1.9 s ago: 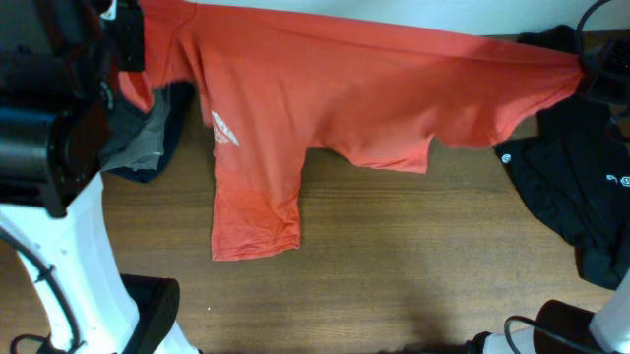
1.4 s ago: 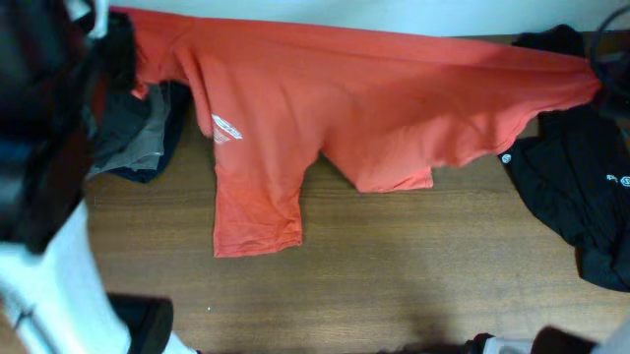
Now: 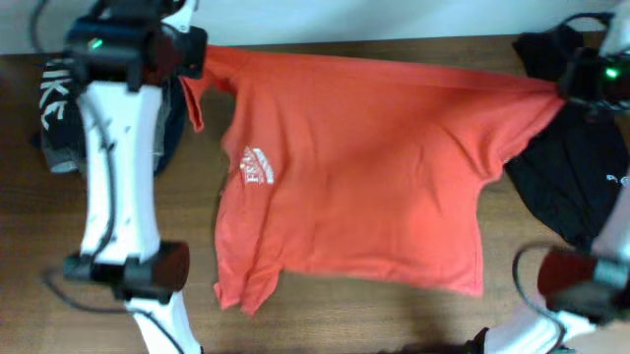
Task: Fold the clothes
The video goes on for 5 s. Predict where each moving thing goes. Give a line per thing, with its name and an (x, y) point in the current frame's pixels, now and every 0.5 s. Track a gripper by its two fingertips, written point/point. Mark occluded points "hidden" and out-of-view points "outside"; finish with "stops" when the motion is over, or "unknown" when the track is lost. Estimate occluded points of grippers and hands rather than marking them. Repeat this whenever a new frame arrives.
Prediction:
red T-shirt: (354, 165) (353, 164) (352, 161) (354, 154) (355, 154) (356, 160) (356, 166) (356, 172) (356, 177) stops
robot's left gripper: (180, 50)/(180, 50) (214, 66)/(214, 66) (223, 52)/(223, 52) (235, 11)/(235, 11) (248, 23)/(248, 23) (293, 22)/(294, 22) (327, 47)/(327, 47) (310, 82)/(310, 82) (306, 128)/(307, 128) (296, 144)/(313, 153) (269, 126)/(299, 138)
robot's right gripper: (557, 85)/(557, 85) (504, 85)/(504, 85) (505, 81)/(505, 81) (509, 70)/(509, 70) (511, 66)/(511, 66) (511, 68)/(512, 68) (512, 70)/(512, 70) (512, 72)/(512, 72) (511, 75)/(511, 75) (509, 81)/(509, 81) (494, 115)/(494, 115)

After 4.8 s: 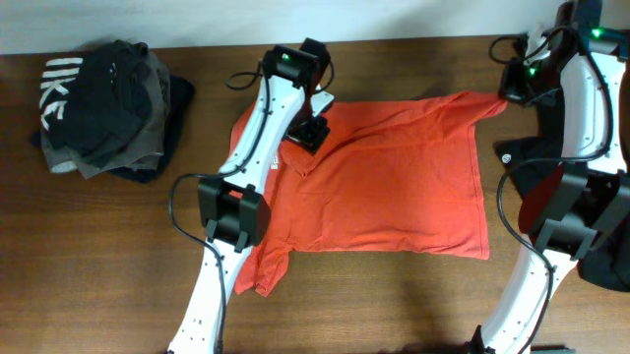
red T-shirt: (354, 181) (352, 181) (350, 181) (350, 181) (347, 180) (338, 179) (333, 178) stops
robot's left gripper: (287, 138)/(314, 152) (242, 113)/(273, 121) (235, 103)/(266, 111) (219, 107)/(244, 111) (245, 124)/(254, 127) (219, 125)/(219, 125) (182, 129)/(207, 130) (181, 117)/(225, 116) (248, 146)/(285, 150) (260, 150)/(281, 151) (270, 144)/(270, 144)
robot's right gripper: (499, 99)/(499, 99) (496, 130)/(496, 130) (468, 165)/(482, 169) (455, 159)/(483, 167) (454, 157)/(483, 165) (454, 156)/(483, 164) (454, 156)/(483, 164) (454, 153)/(482, 160) stops

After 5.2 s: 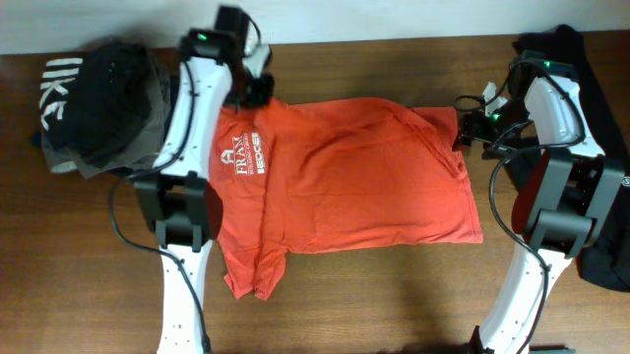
red T-shirt: (333, 177) (331, 169) (331, 169) (330, 169) (339, 161) (343, 152) (344, 156) (345, 163) (346, 170) (346, 177) (346, 180)
robot's left gripper: (263, 102)/(263, 102) (267, 58)/(267, 58) (264, 58)/(264, 58) (256, 61)/(256, 61) (232, 52)/(232, 52) (216, 44)/(216, 44) (209, 49)/(209, 49) (208, 99)/(208, 99) (223, 114)/(223, 114) (227, 135)/(227, 135) (223, 141)/(232, 141)
robot's right gripper: (453, 149)/(481, 157) (452, 147)/(479, 155) (435, 156)/(460, 159) (456, 157)/(456, 157) (498, 75)/(498, 75) (501, 63)/(502, 63) (493, 63)/(493, 63) (490, 98)/(490, 98) (501, 105)/(501, 105) (488, 138)/(488, 139) (482, 152)/(486, 154)

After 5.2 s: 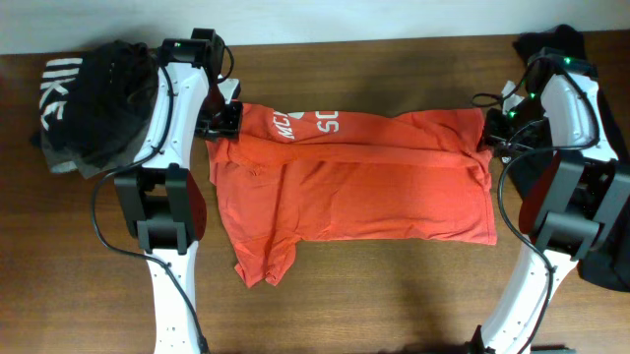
robot's left gripper: (217, 140)/(237, 141) (184, 107)/(230, 106) (161, 72)/(217, 70) (175, 144)/(234, 141) (211, 244)/(258, 236) (233, 293)/(252, 287) (240, 281)/(257, 277) (251, 268)/(251, 268) (246, 209)/(246, 209) (244, 201)/(244, 201) (244, 201)/(244, 201)
robot's right gripper: (477, 150)/(493, 156) (496, 112)/(517, 119) (525, 68)/(556, 79) (541, 173)/(580, 191) (503, 213)/(537, 229) (501, 213)/(534, 229) (501, 213)/(534, 229) (501, 212)/(534, 228) (491, 225)/(522, 240) (476, 234)/(501, 248) (468, 236)/(490, 250)

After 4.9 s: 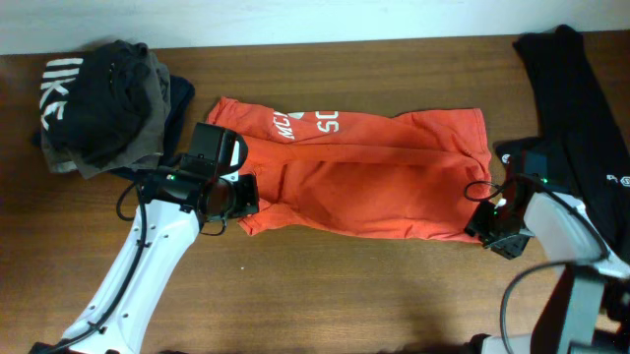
red T-shirt: (350, 173) (350, 174) (354, 184) (355, 192) (360, 171) (356, 166) stops
robot's left gripper: (244, 201)/(244, 201) (243, 200)/(243, 200) (219, 209)/(219, 209) (212, 216)/(212, 216) (214, 164)/(214, 164) (219, 137)/(219, 137) (229, 129)/(229, 129) (219, 130)/(250, 123) (197, 140)/(240, 134) (182, 137)/(227, 132) (182, 137)/(227, 132)
robot's right gripper: (470, 234)/(492, 248) (475, 237)/(482, 242) (490, 251)/(490, 251) (502, 248)/(502, 248) (509, 204)/(509, 204) (504, 170)/(504, 170) (503, 144)/(503, 144) (475, 152)/(502, 170) (475, 156)/(517, 173) (471, 181)/(504, 194) (473, 182)/(498, 192)

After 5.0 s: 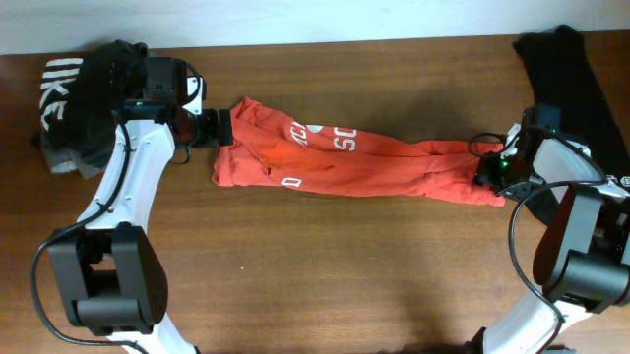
red T-shirt: (353, 163) (353, 163) (344, 158) (319, 154) (310, 157) (309, 157) (309, 157) (309, 157) (305, 157) (285, 155) (282, 150)
robot's left gripper: (182, 137)/(227, 132) (182, 137)/(227, 132) (172, 139)/(217, 134) (171, 139)/(217, 134) (172, 139)/(217, 134) (204, 131)/(242, 134) (214, 150)/(244, 154) (240, 149)/(260, 154) (245, 157)/(245, 157) (221, 140)/(222, 140) (236, 128)/(237, 128)
robot's right gripper: (473, 182)/(498, 192) (488, 183)/(489, 183) (479, 146)/(480, 146) (371, 130)/(373, 129) (306, 161)/(337, 154) (361, 118)/(396, 117) (372, 122)/(406, 121) (372, 122)/(406, 121) (384, 120)/(400, 120) (359, 141)/(359, 141) (354, 177)/(355, 177)

